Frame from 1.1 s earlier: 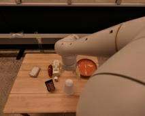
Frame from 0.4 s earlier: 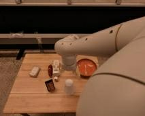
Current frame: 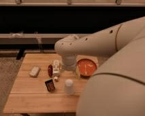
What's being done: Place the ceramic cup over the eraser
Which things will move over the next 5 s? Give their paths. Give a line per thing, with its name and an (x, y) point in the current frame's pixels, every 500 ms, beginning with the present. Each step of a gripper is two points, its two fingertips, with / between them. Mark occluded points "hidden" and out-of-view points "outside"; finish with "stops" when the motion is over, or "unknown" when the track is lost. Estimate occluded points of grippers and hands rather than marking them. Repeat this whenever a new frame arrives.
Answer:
white ceramic cup: (69, 87) (69, 87) (69, 87) hidden hidden hidden hidden hidden hidden hidden (59, 76)
robot's right gripper: (61, 74)/(79, 77) (61, 74)/(79, 77) (61, 74)/(79, 77) (61, 77)/(78, 80) (62, 80)/(78, 83) (62, 82)/(77, 85) (62, 83)/(77, 86) (67, 85)/(72, 86) (70, 82)/(71, 83) (65, 78)/(66, 78) (59, 73)/(60, 72)

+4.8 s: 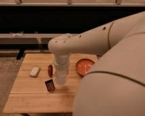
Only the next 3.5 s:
white ceramic cup: (61, 77) (56, 75) hidden hidden hidden hidden hidden hidden
robot's right gripper: (61, 75)/(63, 75) (56, 72)/(57, 72) (52, 76)/(53, 76) (49, 79)/(50, 79) (48, 80)/(49, 80) (45, 85)/(55, 79) (44, 87)/(58, 78) (43, 85)/(57, 77)

